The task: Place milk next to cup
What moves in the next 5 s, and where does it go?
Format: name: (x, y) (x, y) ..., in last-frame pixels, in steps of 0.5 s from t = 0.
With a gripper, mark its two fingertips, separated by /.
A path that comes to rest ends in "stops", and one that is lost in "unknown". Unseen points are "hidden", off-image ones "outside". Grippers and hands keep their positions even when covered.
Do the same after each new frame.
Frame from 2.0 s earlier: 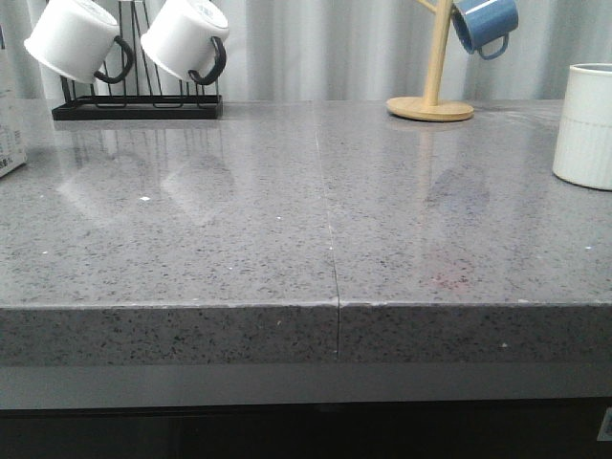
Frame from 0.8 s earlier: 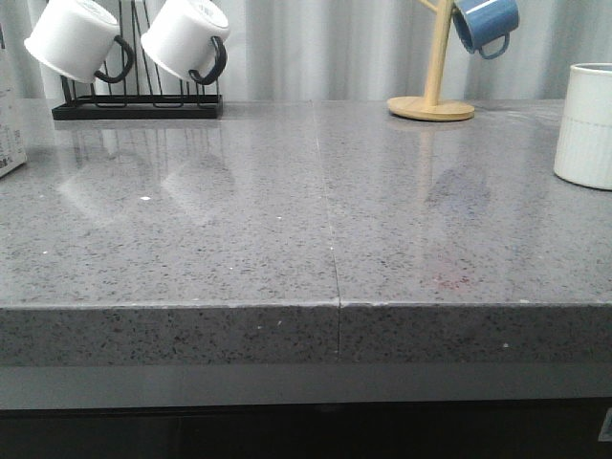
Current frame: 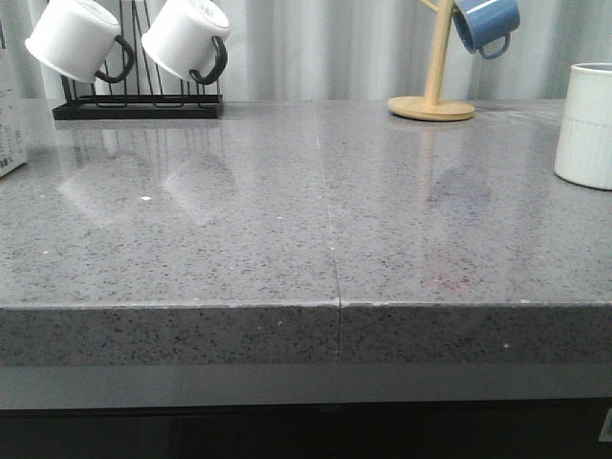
white ribbed HOME mug: (600, 126) (600, 126) (600, 126) (600, 126) (600, 126) (601, 125) (604, 118) (555, 100) (413, 78) (325, 120) (323, 132)
robot's right gripper: outside outside outside outside outside outside outside outside (462, 92)/(465, 92) (382, 132)/(384, 132) (375, 131)/(396, 130)

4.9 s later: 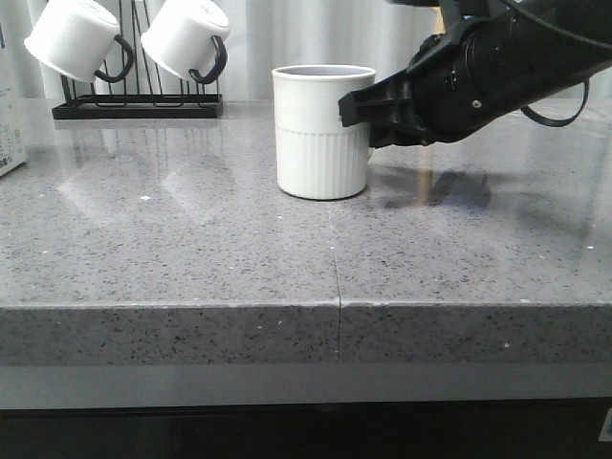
blue and white milk carton: (6, 105) (6, 105) (6, 105) (6, 105) (6, 105) (6, 105) (6, 105) (6, 105) (6, 104) (23, 94) (104, 68)
robot's left gripper: outside outside outside outside outside outside outside outside outside/(35, 60) outside/(28, 38) outside
robot's right gripper: (373, 133)/(393, 132) (433, 122)/(444, 122) outside outside outside stops

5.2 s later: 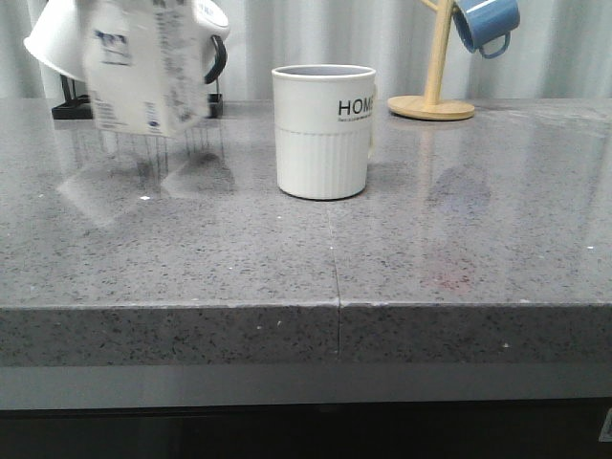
blue and white milk carton: (142, 55) (210, 81) (223, 89) (227, 90) stops
robot's left gripper: (177, 13)/(224, 1) (256, 58)/(303, 45) (256, 64)/(313, 48) (242, 70)/(310, 53) (176, 7)/(186, 6) outside outside outside outside outside outside

